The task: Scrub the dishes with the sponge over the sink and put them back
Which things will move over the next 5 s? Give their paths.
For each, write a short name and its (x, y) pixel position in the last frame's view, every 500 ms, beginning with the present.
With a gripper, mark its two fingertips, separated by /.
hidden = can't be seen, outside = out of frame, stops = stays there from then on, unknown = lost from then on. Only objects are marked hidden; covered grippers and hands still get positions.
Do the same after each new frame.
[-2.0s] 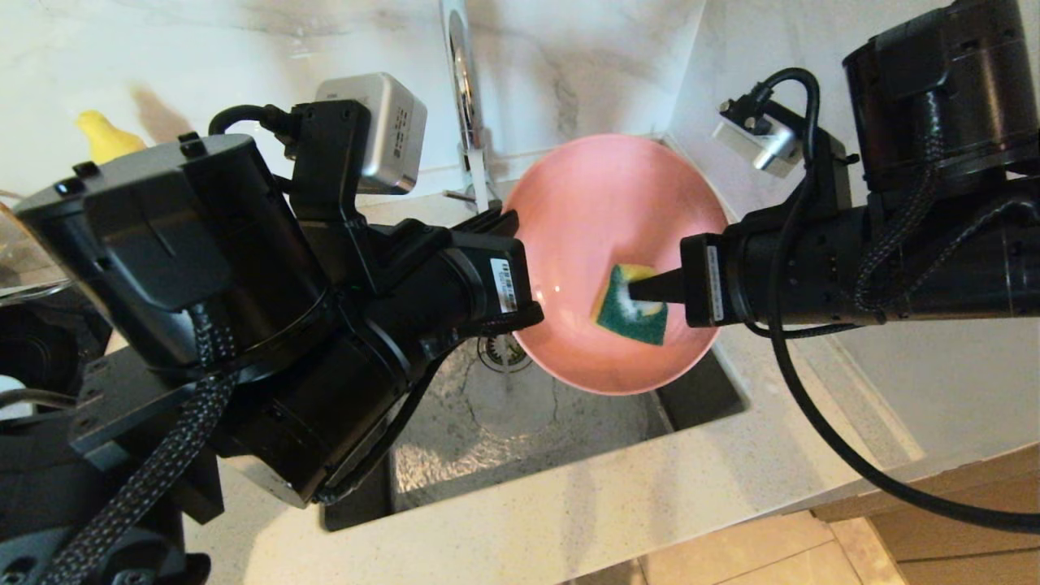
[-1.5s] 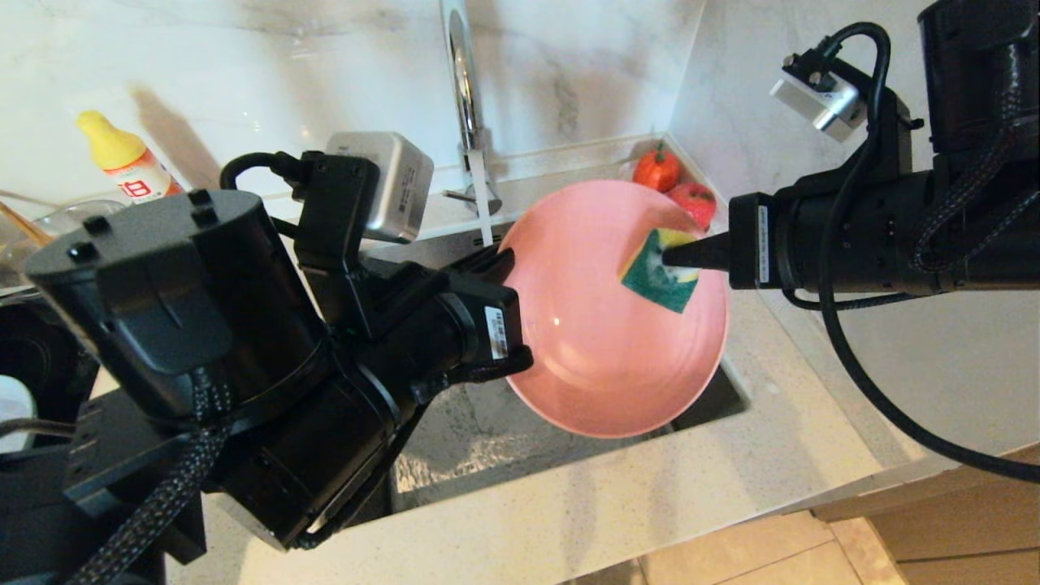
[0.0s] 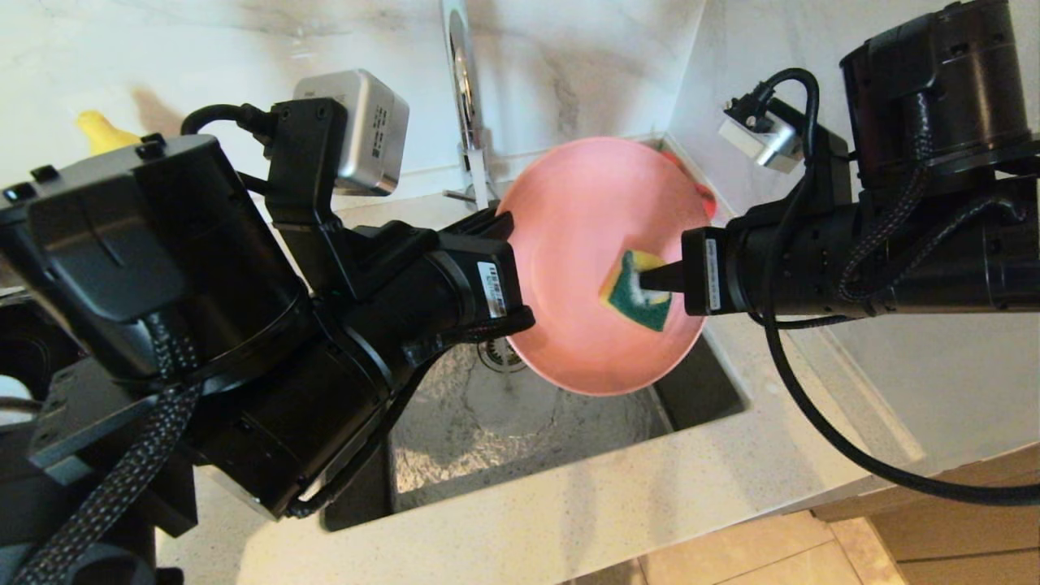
pink plate: (601, 265) (604, 279) (616, 307) (626, 310) (587, 310) (548, 304) (509, 298) (493, 299) (521, 318) (529, 338) (524, 353)
yellow and green sponge: (639, 289) (660, 254) (655, 232) (623, 247) (682, 216) (714, 235) (746, 254) (769, 274) (769, 289) (767, 295) (766, 298)
robot's left gripper: (503, 215)/(504, 215) (499, 240)/(501, 241) (509, 264)/(511, 265) (518, 254)/(520, 254) (483, 269)/(484, 269) (413, 313)/(414, 313) (390, 300)/(391, 300) (423, 290)/(424, 290) (453, 304)/(454, 303) (464, 330)/(464, 330) (462, 347)/(463, 347)
robot's right gripper: (641, 276)/(643, 276) (670, 235)/(671, 235) (658, 214)/(660, 214) (621, 231)/(623, 232) (693, 218)/(695, 218) (774, 211)/(775, 211) (777, 244)/(778, 244) (780, 288)/(781, 288) (779, 304)/(780, 303) (774, 310)/(775, 309) (772, 312)/(773, 312)

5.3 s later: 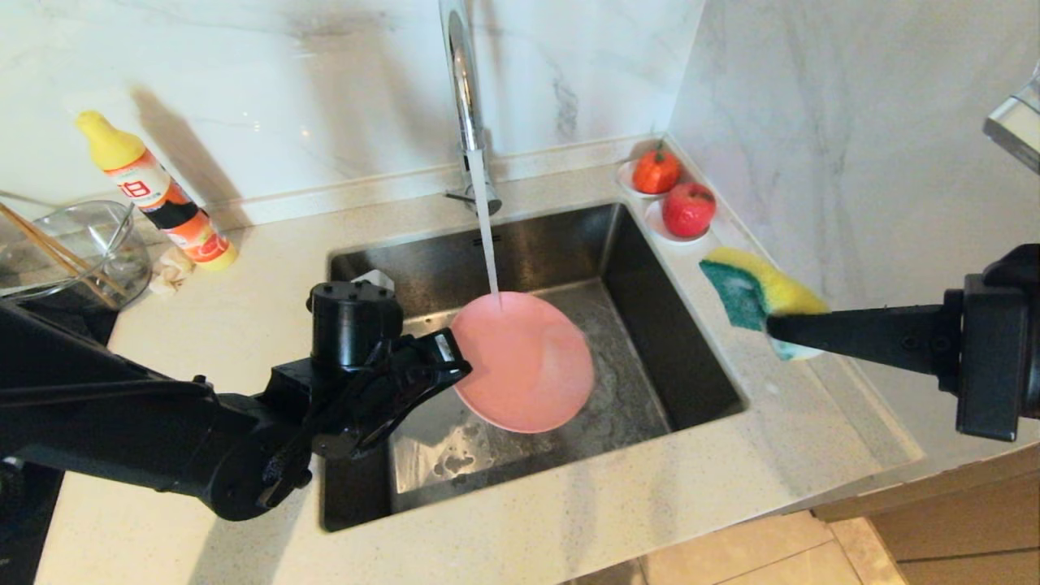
pink plate: (520, 362) (448, 317) (376, 273) (309, 232) (306, 252) (307, 281) (246, 364) (195, 419) (174, 412) (154, 405) (144, 402)
yellow and green sponge: (765, 301) (766, 311) (766, 322) (767, 332) (761, 336) (757, 343) (753, 349) (747, 355) (741, 363) (736, 372) (734, 377)
robot's left gripper: (449, 343)/(450, 342) (393, 324)/(394, 323) (308, 269)/(310, 269) (212, 205)/(213, 205) (220, 225)/(222, 226) (203, 256)/(205, 256) (139, 334)/(140, 334) (63, 393)/(64, 392) (42, 403)/(43, 402) (41, 417)/(42, 416) (38, 424)/(45, 420)
robot's right gripper: (774, 318)/(776, 318) (783, 331)/(784, 331) (783, 333)/(784, 332) (775, 352)/(777, 351) (763, 358)/(764, 357) (765, 365)/(766, 364) (761, 376)/(762, 376) (754, 378)/(756, 377) (751, 395)/(752, 394) (743, 398)/(744, 398) (743, 408)/(744, 408)

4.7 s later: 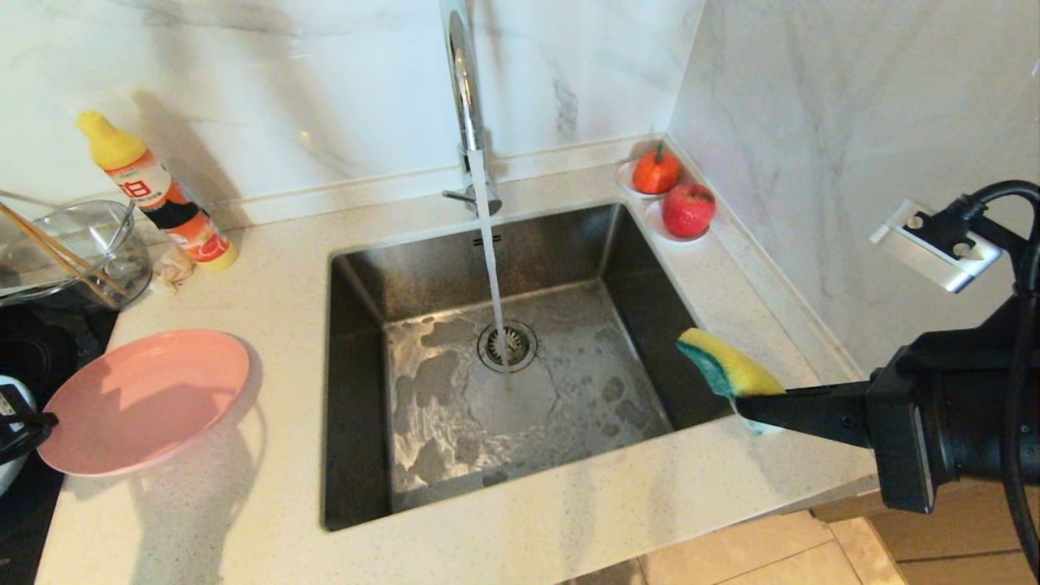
yellow and green sponge: (733, 375) (735, 379) (738, 383) (744, 384) (756, 381) (769, 377) (785, 379) (807, 389) (822, 406) (829, 429) (816, 437)
robot's left gripper: (45, 420)/(46, 419) (25, 432)/(59, 411) outside/(46, 341) (63, 258)/(65, 257) (167, 209)/(168, 209) outside outside outside stops
robot's right gripper: (742, 400)/(743, 399) (744, 409)/(745, 408) (745, 417)/(746, 416) (753, 405)/(754, 405) (772, 396)/(773, 396) (783, 396)/(784, 395) (794, 400)/(795, 399) (809, 403)/(811, 403) (844, 437)/(846, 437) (844, 463)/(846, 462) (839, 474)/(840, 473)

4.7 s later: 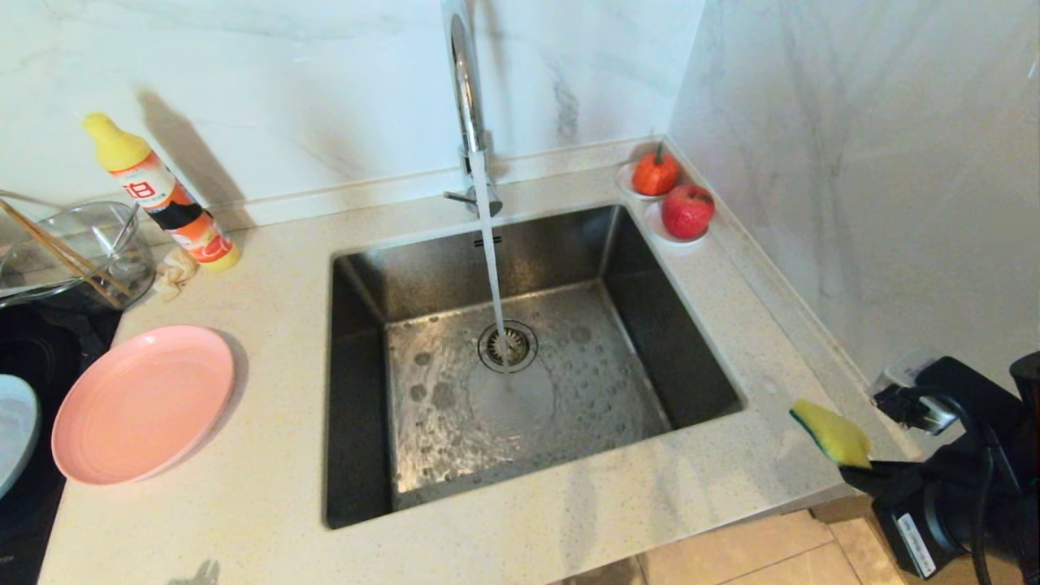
yellow and green sponge: (832, 437) (808, 436) (785, 435) (777, 406) (768, 378) (754, 361) stops
robot's right gripper: (843, 467)/(845, 465) (828, 474)/(830, 473) (794, 459)/(795, 458) (786, 430)/(787, 429) (779, 400)/(781, 400) (762, 387)/(763, 386) (757, 391)/(773, 378) (747, 401)/(791, 365) (744, 389)/(805, 344) (743, 348)/(799, 311) (792, 325)/(794, 324)

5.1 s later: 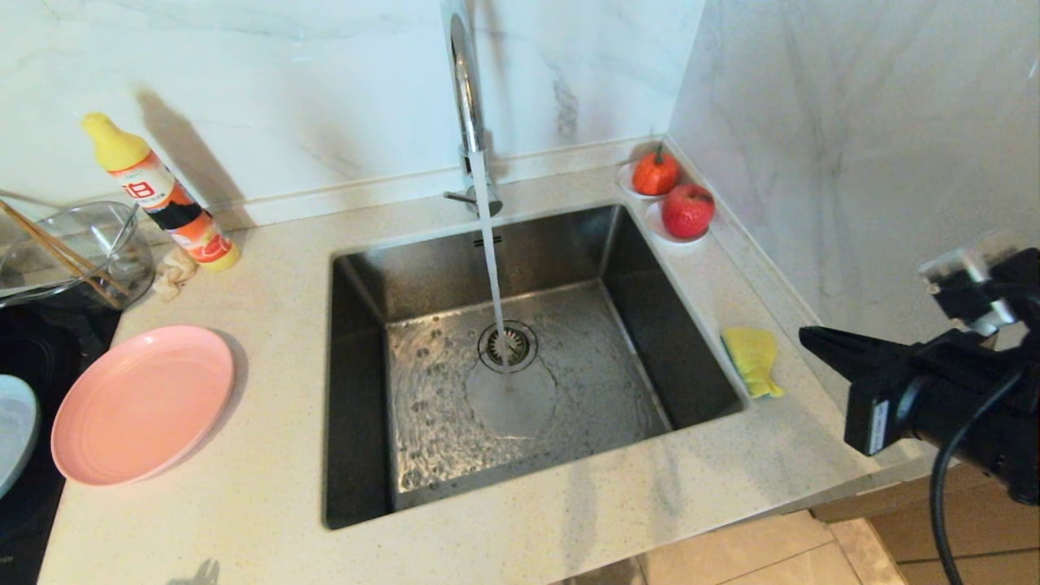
robot's right gripper: (804, 331)/(806, 330) (917, 391)/(918, 389) outside outside outside outside outside outside outside outside outside

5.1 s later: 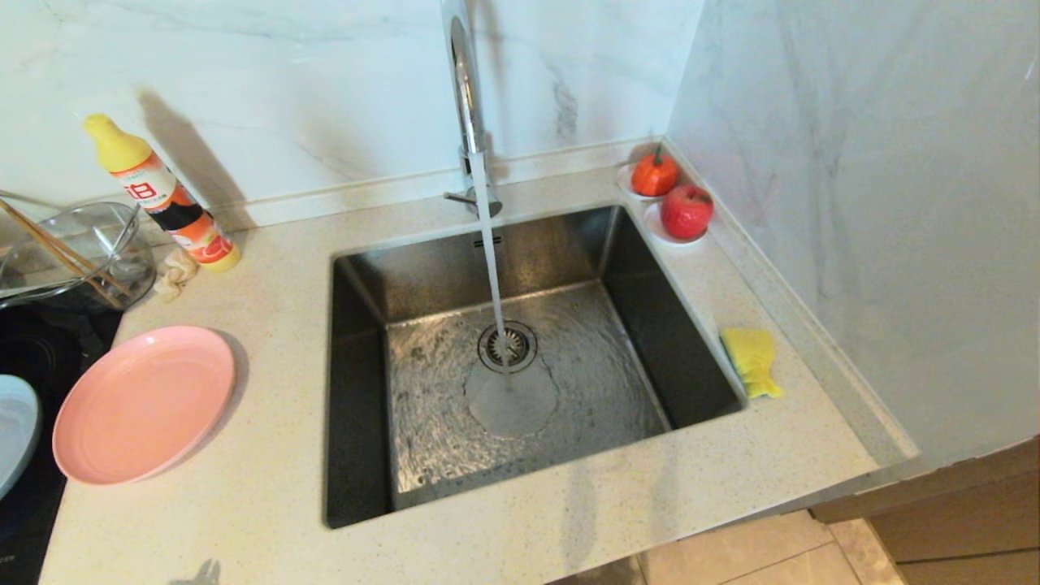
robot's left gripper: outside outside outside outside outside outside outside outside outside (186, 241)/(187, 241) (364, 273)/(365, 273)

